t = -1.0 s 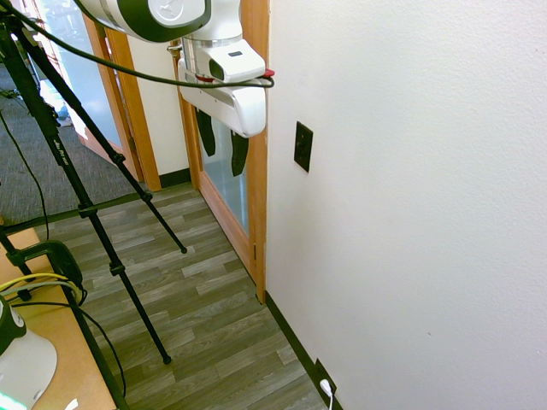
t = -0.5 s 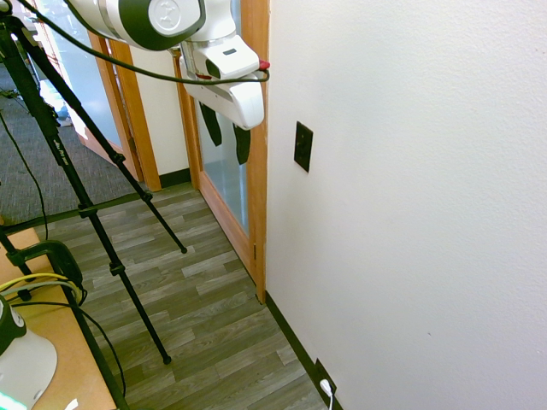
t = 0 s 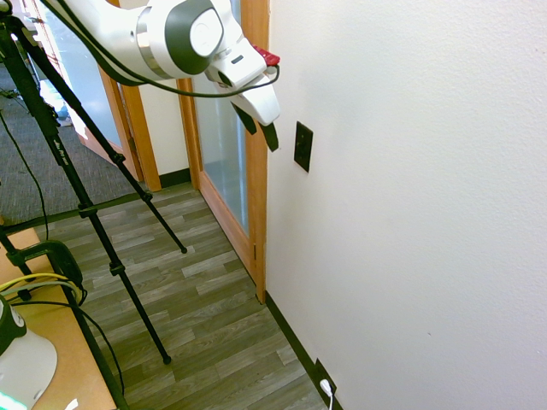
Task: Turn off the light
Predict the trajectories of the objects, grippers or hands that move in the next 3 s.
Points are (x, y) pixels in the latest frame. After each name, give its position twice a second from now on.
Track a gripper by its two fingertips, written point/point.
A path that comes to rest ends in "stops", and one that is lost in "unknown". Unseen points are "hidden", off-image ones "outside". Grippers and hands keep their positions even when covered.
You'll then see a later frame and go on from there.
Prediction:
gripper: (274, 147)/(255, 133) (297, 140)/(280, 126) (304, 143)/(287, 129) (300, 141)/(289, 132) (297, 141)/(295, 139) (298, 142)/(298, 142) (296, 147)/(296, 147)

